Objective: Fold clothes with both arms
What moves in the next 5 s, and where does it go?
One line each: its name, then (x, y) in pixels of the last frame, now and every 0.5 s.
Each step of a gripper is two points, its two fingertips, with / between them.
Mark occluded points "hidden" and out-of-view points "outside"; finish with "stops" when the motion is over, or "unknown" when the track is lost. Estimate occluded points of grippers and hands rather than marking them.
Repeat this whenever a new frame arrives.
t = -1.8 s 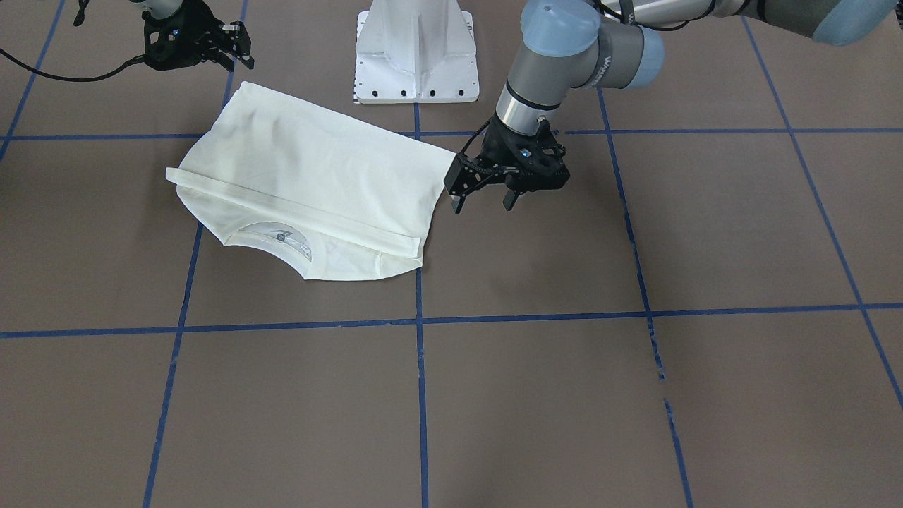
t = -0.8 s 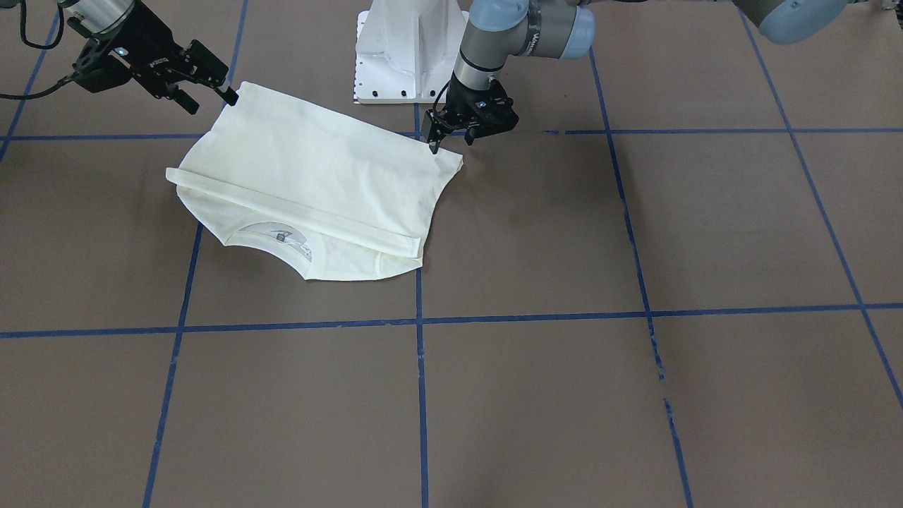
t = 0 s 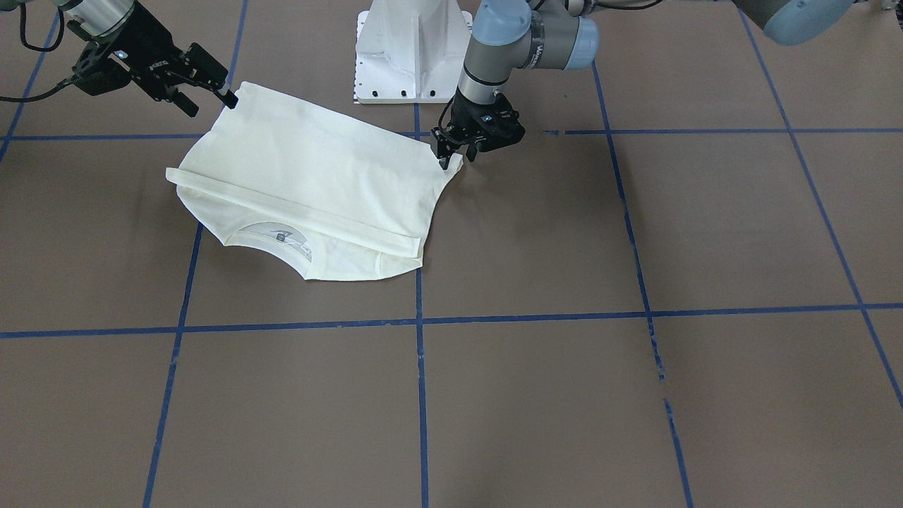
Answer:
white T-shirt: (315, 189) (315, 189) (338, 213) (365, 239) (391, 265) (400, 278) (406, 289) (412, 298) stops
robot's left gripper: (468, 159)/(442, 167) (456, 161)/(449, 163) (459, 176)/(458, 177) (492, 261)/(490, 262) (502, 348)/(501, 349) (494, 397)/(493, 398) (501, 405)/(499, 406) (501, 390)/(458, 397) (530, 319)/(475, 322) (536, 229)/(482, 224) (531, 204)/(479, 197)
robot's right gripper: (235, 107)/(198, 115) (233, 109)/(197, 117) (230, 112)/(194, 119) (229, 116)/(192, 123) (233, 125)/(197, 132) (234, 128)/(198, 135) (242, 138)/(206, 145) (245, 146)/(208, 151) (274, 164)/(230, 165) (345, 173)/(295, 169) (366, 177)/(318, 174)

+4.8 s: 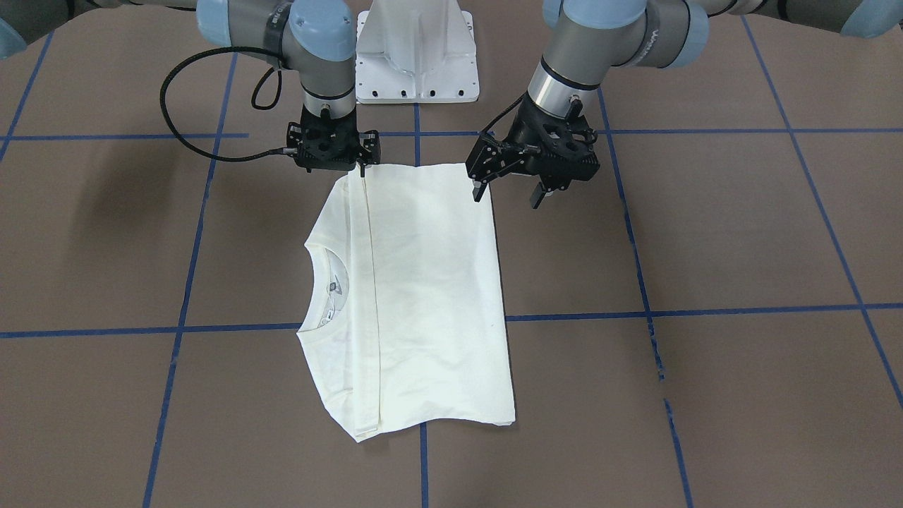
robot's left gripper: (531, 207)/(478, 200) (533, 204)/(481, 198) (533, 205)/(482, 198) (533, 207)/(482, 200) (532, 206)/(481, 200) (528, 204)/(477, 197) (523, 201)/(472, 194) (522, 202)/(471, 195) (519, 202)/(471, 197) (498, 172)/(458, 177) (494, 163)/(460, 171)
robot's right gripper: (359, 174)/(311, 170) (369, 182)/(323, 178) (368, 183)/(322, 179) (362, 183)/(317, 179) (356, 185)/(310, 179) (340, 193)/(293, 187) (331, 200)/(282, 193) (332, 211)/(282, 207) (344, 206)/(291, 206) (343, 165)/(287, 170) (347, 153)/(291, 159)

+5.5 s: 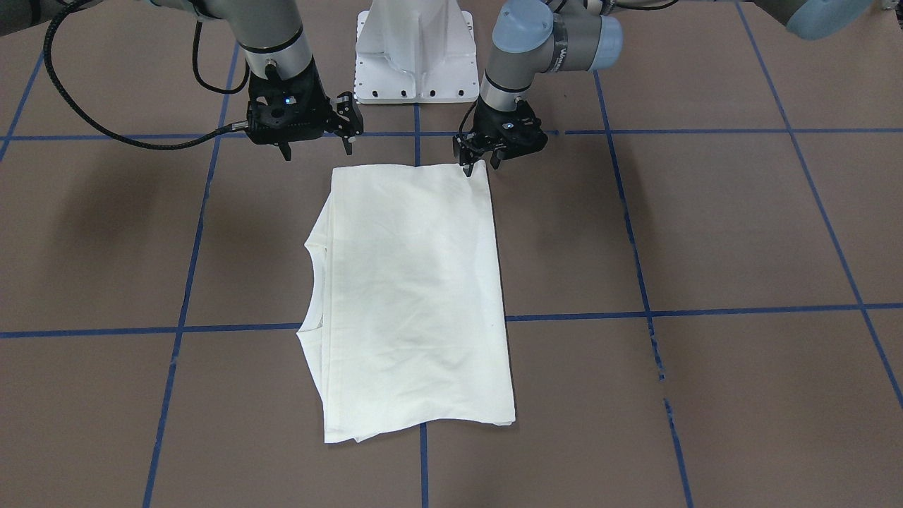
robot's left gripper: (492, 167)/(467, 174) (492, 168)/(470, 174) (490, 168)/(471, 173) (486, 170)/(474, 173) (475, 165)/(475, 165) (473, 162)/(472, 162) (475, 165)/(474, 165) stops
robot's right gripper: (347, 152)/(291, 158) (346, 153)/(291, 158) (346, 153)/(290, 158) (345, 153)/(290, 158) (344, 152)/(289, 157) (345, 149)/(290, 151) (364, 150)/(316, 141) (376, 175)/(334, 161) (369, 178)/(329, 163) stops

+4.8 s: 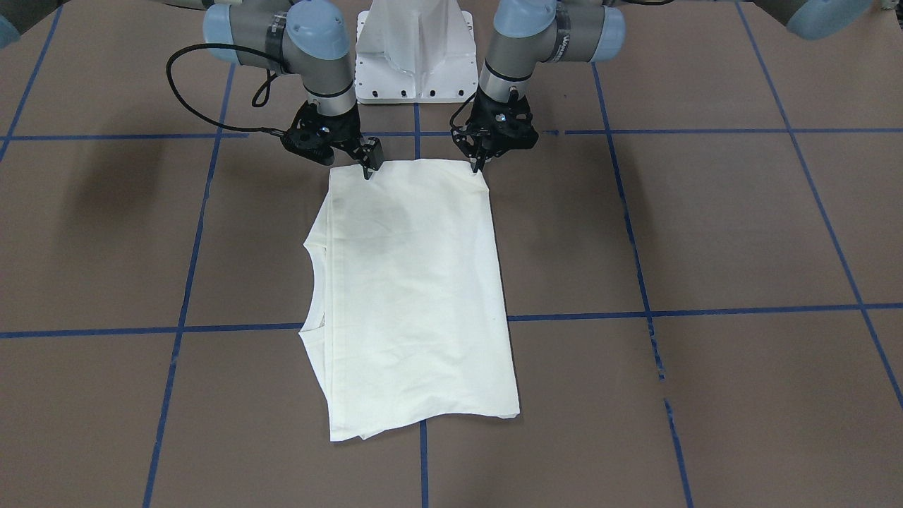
white T-shirt: (411, 296) (411, 296) (411, 296) (411, 296) (411, 296) (410, 296) (410, 288) (411, 255) (413, 223) (415, 222) (418, 231)
robot's left gripper: (476, 170)/(475, 170) (476, 171)/(475, 171) (476, 171)/(475, 171) (476, 171)/(475, 171) (477, 172)/(476, 172) (477, 172)/(476, 172) (477, 171)/(476, 171) (477, 142)/(475, 142) (475, 79)/(474, 79) (469, 79)/(468, 78) (476, 150)/(474, 150)
robot's right gripper: (366, 177)/(327, 161) (367, 183)/(328, 168) (365, 184)/(326, 169) (360, 184)/(329, 172) (356, 183)/(338, 176) (350, 182)/(348, 181) (354, 178)/(352, 178) (353, 151)/(351, 151) (364, 105)/(362, 105) (365, 123)/(363, 122) (360, 180)/(358, 180)

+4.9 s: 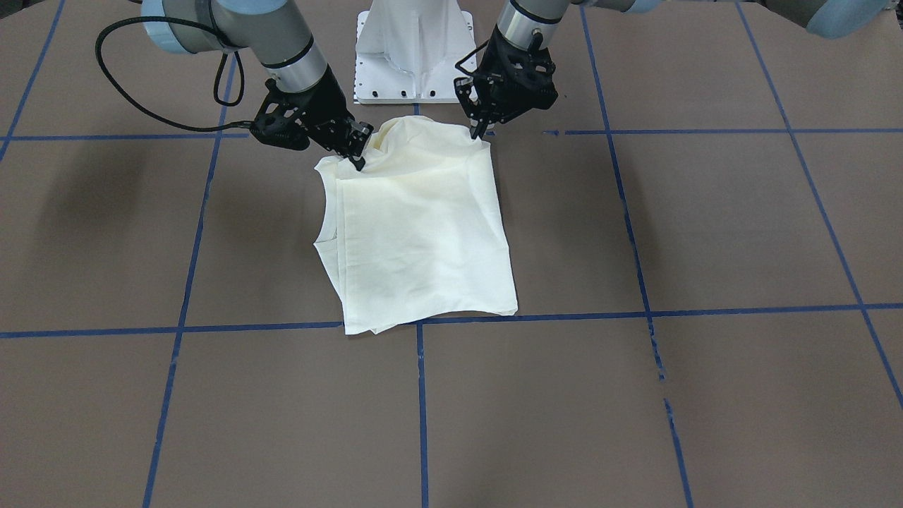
white T-shirt: (418, 229) (419, 241) (421, 254) (421, 265) (416, 268) (416, 268) (416, 268) (416, 268) (416, 268) (416, 264) (417, 255)
robot's left gripper: (475, 138)/(474, 137) (481, 207)/(480, 207) (479, 250)/(478, 250) (492, 288)/(491, 288) (519, 318)/(493, 320) (543, 299)/(495, 294) (507, 265)/(468, 257) (492, 260)/(456, 252) (474, 242)/(439, 232) (472, 213)/(439, 202) (466, 190)/(434, 177)
robot's right gripper: (359, 169)/(357, 169) (359, 243)/(356, 242) (361, 285)/(359, 284) (358, 312)/(340, 302) (339, 335)/(299, 309) (296, 344)/(252, 320) (238, 350)/(189, 331) (220, 346)/(167, 328) (218, 341)/(164, 323) stops

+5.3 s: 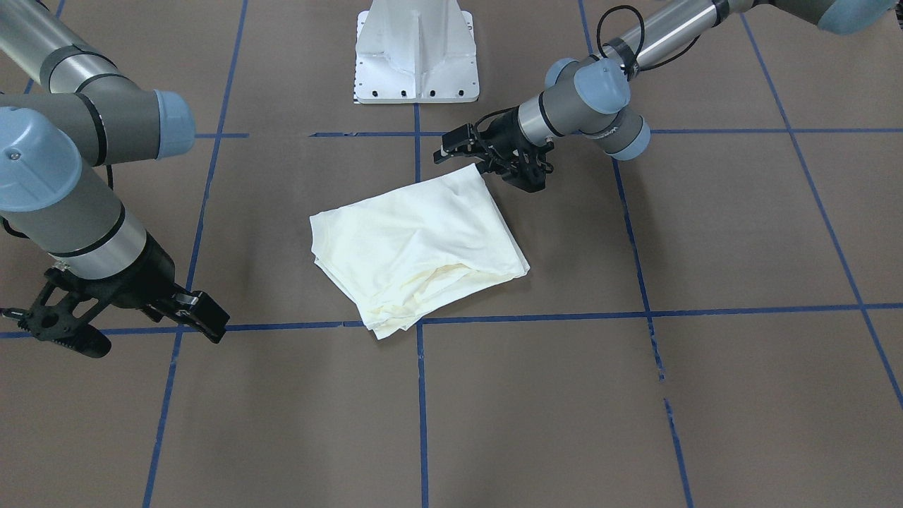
robot's left gripper: (468, 167)/(437, 152) (489, 170)/(458, 154) (614, 256)/(573, 239) (821, 302)/(755, 288) outside outside outside outside outside stops
robot's right gripper: (218, 336)/(164, 317) (209, 332)/(154, 316) (131, 324)/(68, 316) (5, 285)/outside outside outside outside outside outside outside outside

